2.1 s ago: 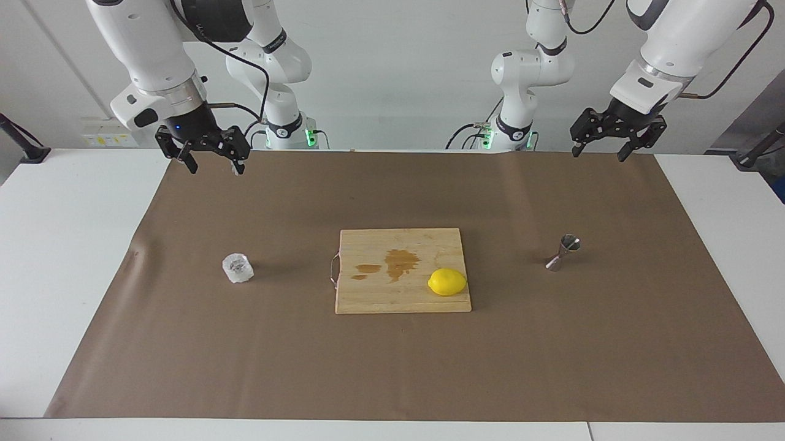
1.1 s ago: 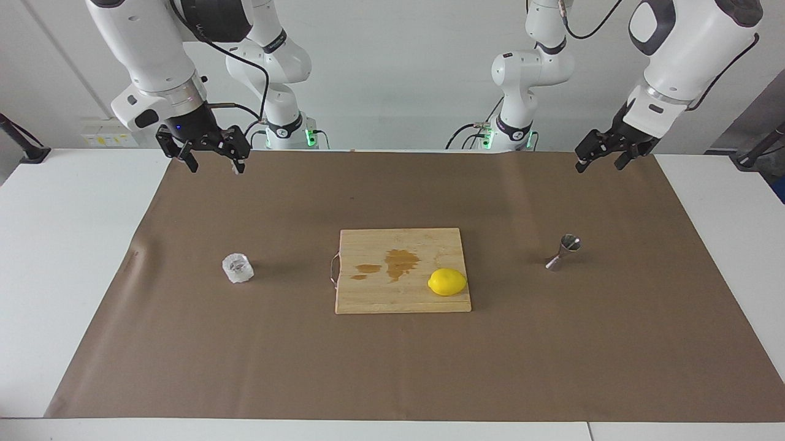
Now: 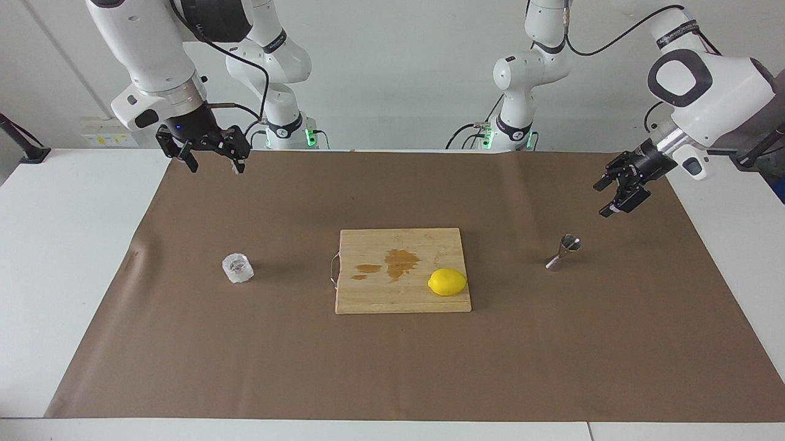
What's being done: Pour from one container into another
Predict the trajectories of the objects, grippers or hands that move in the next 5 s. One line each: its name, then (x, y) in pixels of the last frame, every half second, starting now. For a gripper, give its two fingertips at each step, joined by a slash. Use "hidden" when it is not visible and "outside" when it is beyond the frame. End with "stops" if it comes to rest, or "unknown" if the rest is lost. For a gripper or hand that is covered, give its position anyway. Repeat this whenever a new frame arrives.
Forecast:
robot's left gripper: (605, 214)/(598, 190) (609, 234)/(587, 207) (591, 243)/(566, 217) (583, 249)/(556, 224) (585, 252)/(557, 228) (586, 254)/(557, 231) (589, 255)/(558, 233) (586, 257)/(556, 235) (582, 259)/(555, 239) (583, 259)/(557, 240) (583, 259)/(560, 243)

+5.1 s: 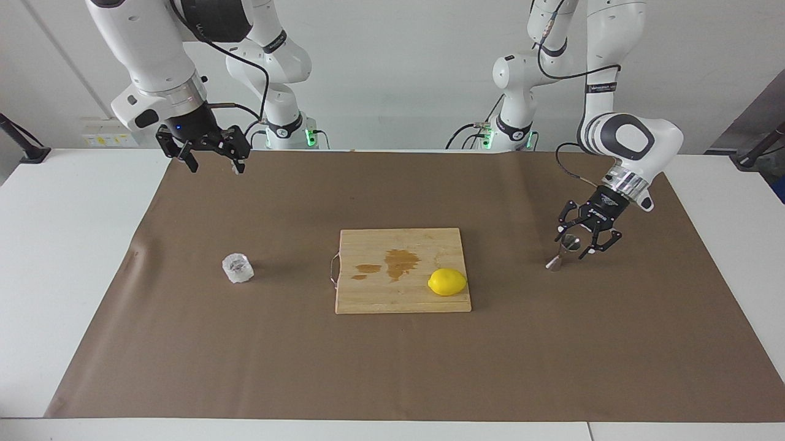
metal jigger: (563, 252) (563, 252) (563, 252) (569, 256) (563, 256) (502, 248) (415, 237) (384, 242) (372, 245) (366, 243) (363, 241)
robot's left gripper: (583, 259)/(560, 243) (582, 259)/(562, 244) (580, 258)/(563, 246) (588, 260)/(570, 248) (544, 255)/(528, 241) (465, 244)/(450, 230) (420, 234)/(406, 221) (387, 250)/(375, 237) (374, 249)/(363, 237) (364, 243)/(354, 231) (365, 245)/(355, 233)

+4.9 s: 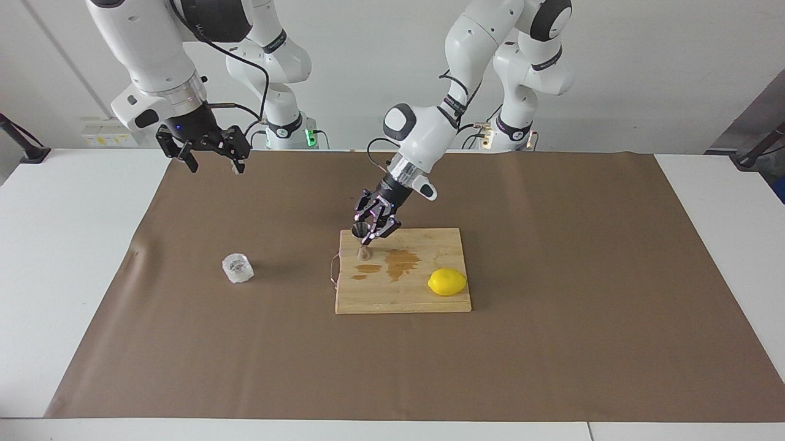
robot's left gripper: (365, 245)/(355, 233) (372, 247)/(353, 226) (381, 239)/(359, 217) (410, 251)/(394, 222) (424, 249)/(424, 225) (435, 249)/(448, 229) (478, 242)/(502, 228) (547, 226)/(581, 221) (563, 214)/(602, 210) (583, 202)/(620, 197) (594, 188)/(633, 183)
robot's right gripper: (197, 169)/(240, 170) (197, 169)/(240, 170) (197, 169)/(240, 170) (197, 169)/(240, 170) (196, 169)/(239, 170) (193, 187)/(236, 178) (190, 216)/(225, 194) (210, 249)/(230, 219) (215, 263)/(229, 233) (218, 276)/(227, 246) (222, 283)/(231, 254)

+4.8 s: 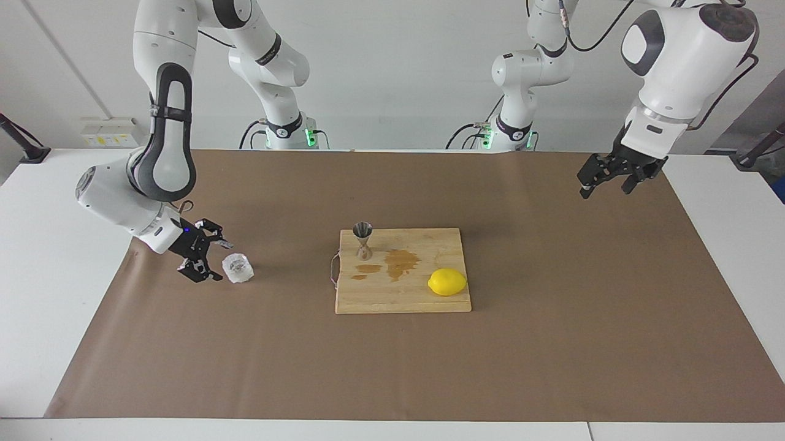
small clear glass cup: (238, 267) (238, 267) (238, 267) (238, 267) (238, 267) (242, 266) (267, 252) (309, 243) (333, 235) (337, 233) (347, 229)
robot's left gripper: (591, 188)/(630, 183) (591, 187)/(630, 183) (590, 181)/(630, 178) (589, 164)/(629, 162) stops
robot's right gripper: (221, 281)/(230, 252) (229, 286)/(238, 257) (238, 290)/(248, 261) (239, 289)/(248, 261) (243, 283)/(248, 268) (246, 281)/(251, 266) (269, 270)/(275, 254) (306, 260)/(311, 243) (332, 252)/(336, 235) (345, 247)/(347, 231) (343, 247)/(343, 231)

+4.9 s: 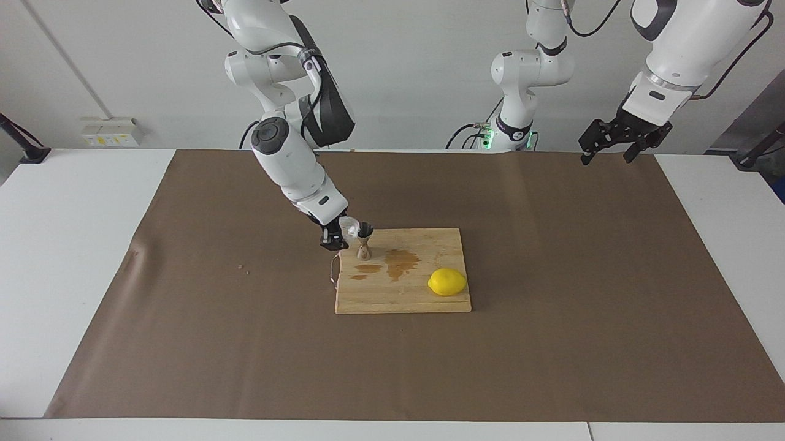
small clear glass cup: (347, 229) (346, 230) (345, 230) (344, 230) (343, 230) (344, 228) (346, 226) (347, 222) (328, 227) (303, 236) (270, 251)
robot's right gripper: (344, 247)/(344, 231) (343, 247)/(341, 232) (345, 246)/(343, 232) (342, 247)/(338, 233) (344, 245)/(340, 231) (344, 244)/(339, 230) (344, 241)/(340, 227) (347, 238)/(344, 224) (331, 242)/(329, 227) (299, 255)/(299, 240) (272, 267)/(273, 251)

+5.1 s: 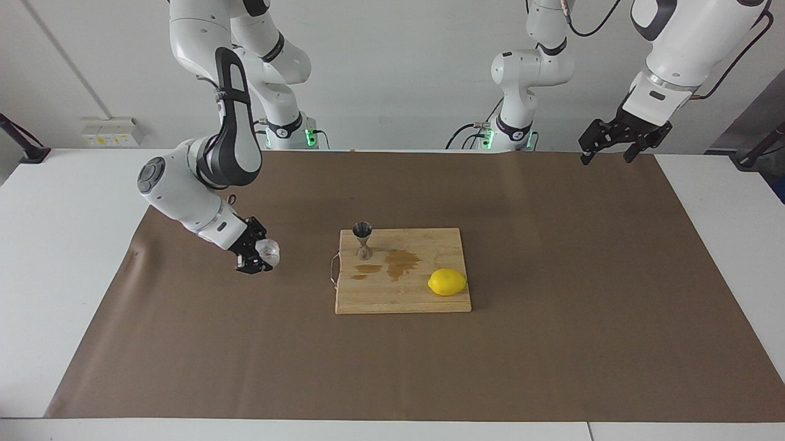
small clear glass cup: (265, 254) (258, 257) (254, 258) (249, 260) stops
robot's right gripper: (270, 268)/(272, 252) (266, 272)/(268, 257) (256, 272)/(258, 257) (253, 275)/(255, 254) (234, 271)/(241, 243) (207, 256)/(227, 225) (220, 252)/(252, 226) (227, 238)/(265, 219) (228, 221)/(269, 210) (215, 195)/(259, 192) (205, 170)/(249, 171)

